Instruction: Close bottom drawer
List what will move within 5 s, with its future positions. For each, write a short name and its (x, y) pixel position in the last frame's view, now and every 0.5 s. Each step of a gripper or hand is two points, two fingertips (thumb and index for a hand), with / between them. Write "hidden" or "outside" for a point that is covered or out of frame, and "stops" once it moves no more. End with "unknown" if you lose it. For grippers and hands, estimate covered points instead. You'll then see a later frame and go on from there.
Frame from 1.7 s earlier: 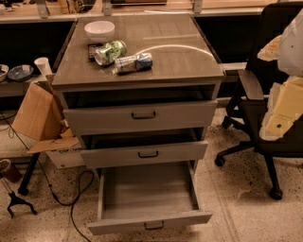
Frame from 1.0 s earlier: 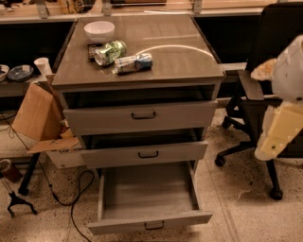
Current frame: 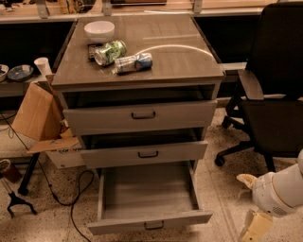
robot gripper with yellow fingers: (237, 177)/(240, 240) (235, 175)/(239, 236) (238, 177)/(240, 229) (239, 186)/(240, 226) (232, 208)/(233, 228) (224, 224)/(225, 230) (220, 226)/(221, 232) (218, 227)/(220, 232) (210, 228)/(212, 233) (197, 232)/(199, 237) (188, 233)/(190, 237)

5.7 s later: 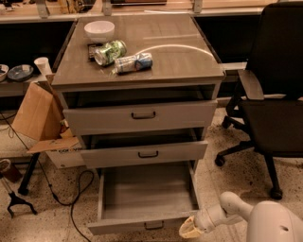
gray drawer with black handle: (149, 199) (149, 197) (148, 190) (148, 190) (148, 189) (148, 189) (148, 189) (148, 186) (147, 184) (147, 179) (146, 175)
robot gripper with yellow fingers: (180, 231)/(182, 235) (175, 220)/(182, 240) (174, 209)/(185, 240) (172, 212)/(178, 238) (170, 214)/(172, 233) (169, 217)/(169, 227) (172, 212)/(173, 216) (171, 208)/(171, 212) (165, 204)/(166, 207) (167, 194)/(164, 209) (168, 186)/(163, 207)
human hand: outside outside outside outside outside outside outside (0, 209)/(20, 203) (0, 208)/(24, 201) (2, 210)/(31, 198) (3, 208)/(34, 199)

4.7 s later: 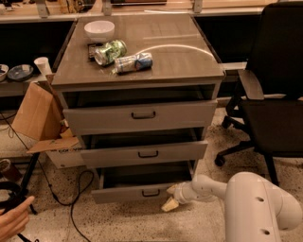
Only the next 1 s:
gray drawer with black handle: (147, 178) (146, 173) (146, 168)
robot gripper with yellow fingers: (167, 190)/(163, 209) (168, 184)/(163, 205) (169, 177)/(162, 201)

